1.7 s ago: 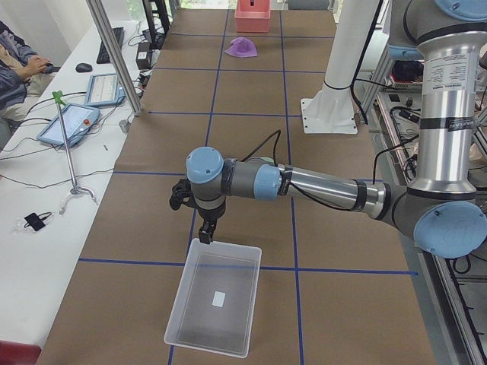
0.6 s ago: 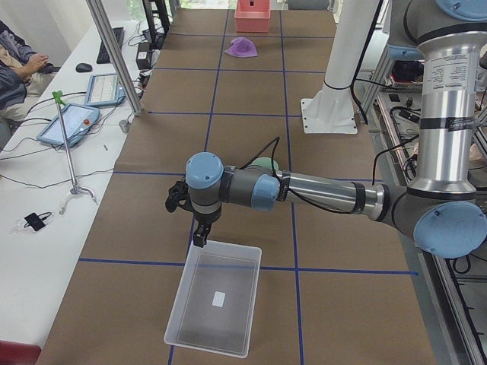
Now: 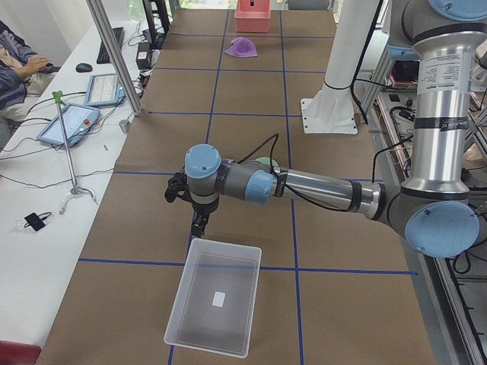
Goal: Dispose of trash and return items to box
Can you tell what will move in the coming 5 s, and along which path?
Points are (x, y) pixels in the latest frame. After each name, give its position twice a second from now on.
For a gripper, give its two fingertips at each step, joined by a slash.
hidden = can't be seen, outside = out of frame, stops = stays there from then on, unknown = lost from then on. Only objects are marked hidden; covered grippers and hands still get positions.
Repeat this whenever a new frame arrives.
pale green bowl: (264, 170) (264, 170) (264, 170) (264, 170) (264, 170) (264, 170) (259, 177) (253, 184) (246, 194) (215, 238) (210, 259)
robot's left gripper: (201, 233)/(211, 209) (209, 215)/(217, 193) (236, 190)/(241, 172) (256, 184)/(259, 168) (258, 184)/(261, 169) (260, 184)/(262, 171) (261, 180)/(261, 176) (256, 171)/(256, 171) (239, 208)/(239, 207) (203, 253)/(203, 253) (196, 278)/(197, 277)
robot's right gripper: (252, 10)/(251, 4) (252, 10)/(251, 4) (251, 12)/(250, 6) (250, 13)/(249, 7) (250, 15)/(249, 9) (250, 15)/(249, 9) (250, 15)/(249, 9) (250, 15)/(249, 10) (249, 16)/(248, 10) (250, 18)/(248, 12) (248, 25)/(247, 18)

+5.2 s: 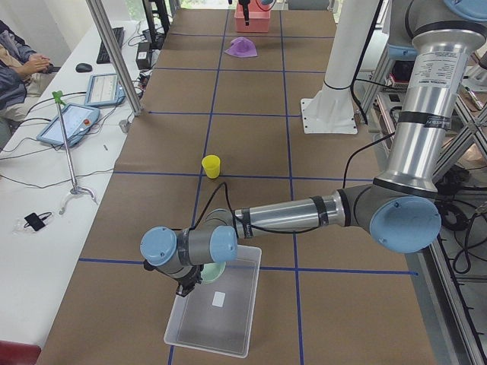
pale green bowl: (209, 268) (209, 269) (209, 269) (209, 272) (208, 276) (206, 280) stops
purple cloth: (241, 48) (241, 48) (241, 48) (241, 46) (240, 43) (240, 40) (244, 33) (249, 25) (253, 17) stops
robot's left gripper: (199, 282)/(199, 282) (199, 284)/(200, 283) (199, 283)/(199, 283) (197, 287)/(200, 279) (185, 267)/(195, 241) (190, 217)/(195, 194) (202, 193)/(204, 172) (203, 181)/(204, 163) (206, 179)/(207, 162) (207, 180)/(208, 164) (209, 179)/(209, 170)
robot's right gripper: (247, 30)/(246, 23) (239, 43)/(239, 37) (238, 45)/(237, 39) (239, 50)/(238, 43) (240, 50)/(239, 46) (237, 37)/(237, 37) (239, 1)/(239, 1) outside outside (242, 9)/(241, 1) (240, 15)/(240, 7)

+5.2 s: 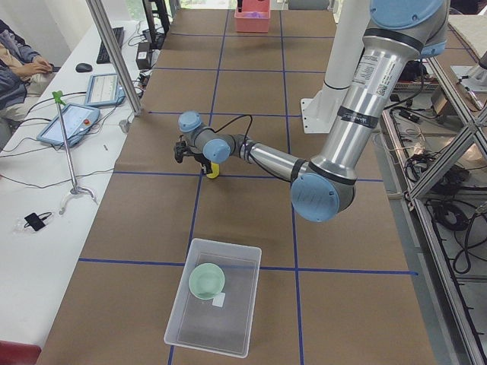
yellow cup: (212, 167) (196, 188) (190, 231) (190, 262) hidden hidden hidden hidden hidden (209, 322) (209, 322)
robot's left gripper: (209, 173)/(209, 173) (193, 185)/(193, 184) (182, 238)/(182, 238) (191, 303)/(191, 302) (204, 338)/(205, 337) (206, 337)/(207, 336) (207, 333)/(207, 332) (208, 331)/(208, 330) (195, 327)/(202, 300) (182, 277)/(192, 248) (193, 238)/(204, 212)
robot's right gripper: (240, 16)/(240, 9) (239, 16)/(239, 9) (241, 23)/(241, 16) (242, 27)/(243, 20) (242, 28)/(242, 21) (242, 28)/(242, 21) (242, 28)/(243, 21) (243, 29)/(243, 21) (243, 28)/(243, 21) (241, 22)/(242, 15) (245, 16)/(245, 9)

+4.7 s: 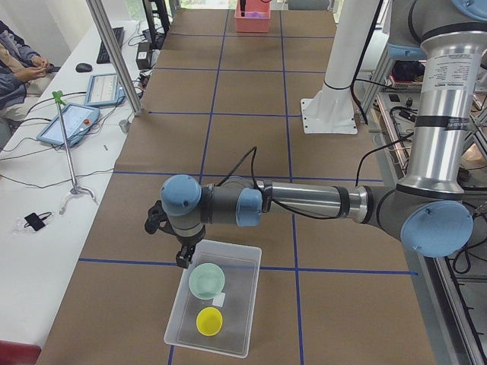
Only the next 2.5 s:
robot's left gripper: (189, 262)/(200, 234) (195, 231)/(205, 206) (200, 224)/(211, 200) (203, 241)/(213, 216) (209, 236)/(219, 212) (209, 236)/(219, 212)

